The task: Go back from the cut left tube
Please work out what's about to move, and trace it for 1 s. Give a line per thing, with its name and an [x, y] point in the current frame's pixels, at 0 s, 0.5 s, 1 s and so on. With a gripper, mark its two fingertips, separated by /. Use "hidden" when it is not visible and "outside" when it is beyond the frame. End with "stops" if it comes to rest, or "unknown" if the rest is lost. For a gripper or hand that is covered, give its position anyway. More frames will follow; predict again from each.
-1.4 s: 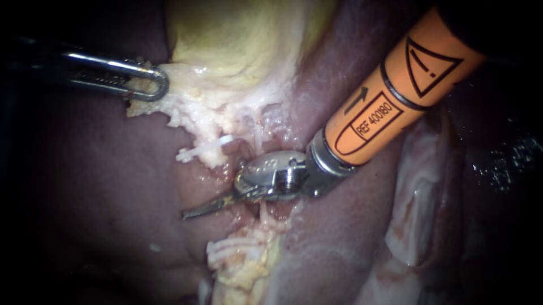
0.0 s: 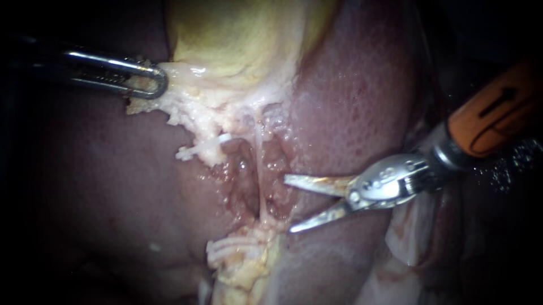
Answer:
yellow gallbladder with clipped duct: [236, 64] [243, 64] [248, 63]
left gripper (grasping forceps): [166, 81]/[163, 88] [178, 86]/[175, 93] [198, 94]/[194, 101]
right gripper (surgical scissors): [285, 179]/[290, 230] [334, 154]/[337, 206] [353, 144]/[355, 195]

